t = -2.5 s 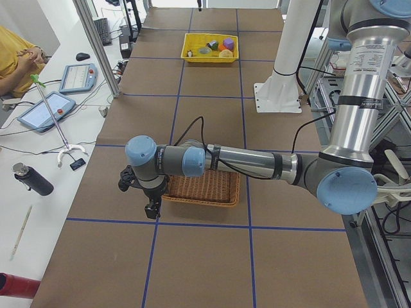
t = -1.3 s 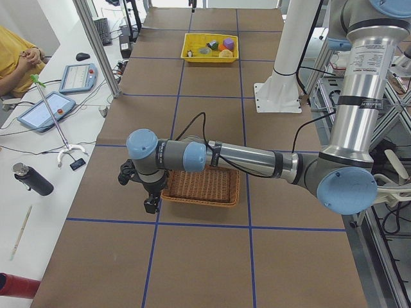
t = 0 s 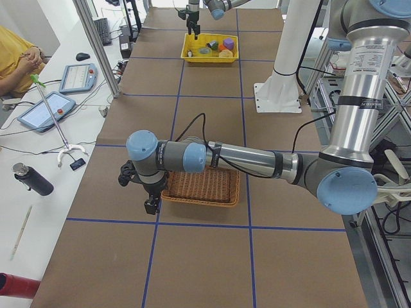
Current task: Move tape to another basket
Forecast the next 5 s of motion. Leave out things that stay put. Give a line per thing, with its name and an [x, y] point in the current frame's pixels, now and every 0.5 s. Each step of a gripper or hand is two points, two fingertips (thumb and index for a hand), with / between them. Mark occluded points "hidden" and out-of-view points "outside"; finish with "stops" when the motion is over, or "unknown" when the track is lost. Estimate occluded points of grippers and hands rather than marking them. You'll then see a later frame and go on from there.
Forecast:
yellow tape roll: [205, 51] [205, 51] [205, 51] [204, 51] [200, 48] [191, 42] [183, 43] [181, 52] [179, 63] [180, 71] [181, 80]
hand on the right: [32, 50]/[26, 56] [33, 51]/[29, 56] [35, 51]/[31, 57] [35, 52]/[32, 57] stops
robot's left gripper: [157, 211]/[165, 190] [157, 212]/[165, 190] [157, 212]/[165, 191] [157, 212]/[166, 191] [157, 212]/[165, 190] [152, 204]/[162, 183] [134, 188]/[149, 171] [129, 169]/[146, 155] [135, 138]/[150, 125] [155, 115]/[168, 101] [169, 100]/[182, 87]
robot's right gripper: [196, 41]/[190, 37] [202, 50]/[197, 45] [204, 53]/[198, 48] [202, 53]/[200, 51] [198, 47]/[196, 46] [189, 40]/[187, 38] [181, 40]/[179, 39] [178, 50]/[177, 48] [179, 59]/[178, 58] [177, 70]/[176, 68] [174, 76]/[173, 75]

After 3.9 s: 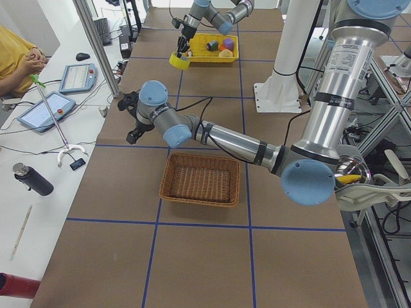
yellow tape roll: [179, 62] [180, 70] [181, 79] [182, 86] [184, 88] [186, 89] [186, 89] [186, 89] [187, 89] stops
robot's left gripper: [134, 141]/[149, 128] [153, 117]/[166, 103] [168, 102]/[181, 88] [173, 94]/[186, 81] [175, 92]/[188, 80] [176, 92]/[188, 78] [177, 92]/[189, 78] [179, 92]/[191, 79] [183, 90]/[190, 82] stops
robot's right gripper: [179, 58]/[178, 57] [178, 68]/[177, 67] [174, 76]/[173, 75] [179, 81]/[178, 80] [185, 84]/[184, 82] [186, 84]/[185, 82] [186, 83]/[185, 82] [187, 83]/[185, 81] [187, 82]/[185, 81] [194, 80]/[188, 76] [199, 74]/[193, 71]

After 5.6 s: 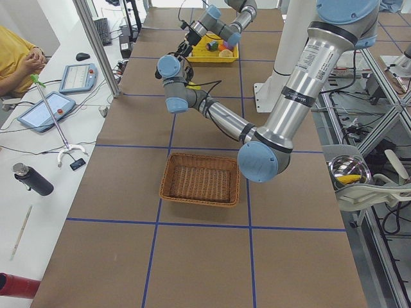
yellow tape roll: [191, 90] [190, 101] [190, 111] [190, 123] [194, 141] [198, 160] [201, 172] hidden [192, 175] stops
hand on the right: [36, 52]/[34, 58] [36, 52]/[34, 58] [37, 52]/[34, 59] [37, 52]/[35, 59] [38, 53]/[35, 60] [38, 53]/[36, 60] [38, 54]/[37, 61] [39, 55]/[40, 62] [39, 56]/[41, 63] stops
robot's left gripper: [184, 92]/[189, 83] [182, 94]/[185, 84] [177, 106]/[179, 95] [187, 129]/[188, 118] [196, 161]/[198, 150] [198, 172]/[200, 161] [197, 178]/[200, 160] [188, 176]/[192, 156] [159, 172]/[167, 152] [134, 187]/[148, 168] [119, 216]/[136, 197]
robot's right gripper: [178, 62]/[175, 58] [166, 44]/[166, 38] [170, 25]/[168, 18] [182, 13]/[179, 7] [189, 6]/[186, 1] [191, 6]/[189, 0] [192, 6]/[189, 0] [192, 6]/[189, 0] [192, 6]/[189, 0] [193, 5]/outside [197, 5]/outside

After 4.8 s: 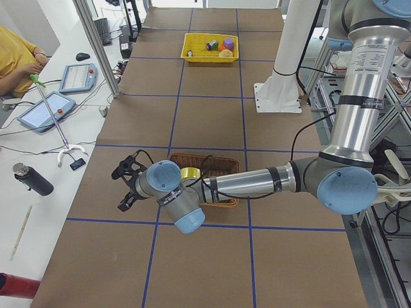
hand on the left: [37, 63]/[44, 67] [37, 62]/[44, 67] [37, 61]/[44, 66] [37, 60]/[44, 65] [37, 60]/[45, 65] [37, 60]/[45, 64] [35, 59]/[42, 62] [33, 59]/[40, 62] [31, 59]/[38, 61] [28, 57]/[35, 59] [23, 54]/[27, 57]
robot's left gripper: [123, 203]/[139, 184] [122, 232]/[138, 212] [141, 249]/[154, 226] [155, 244]/[164, 220] [152, 231]/[162, 209] stops
robot's right gripper: [196, 5]/outside [199, 6]/[198, 1] [201, 7]/[200, 2] stops

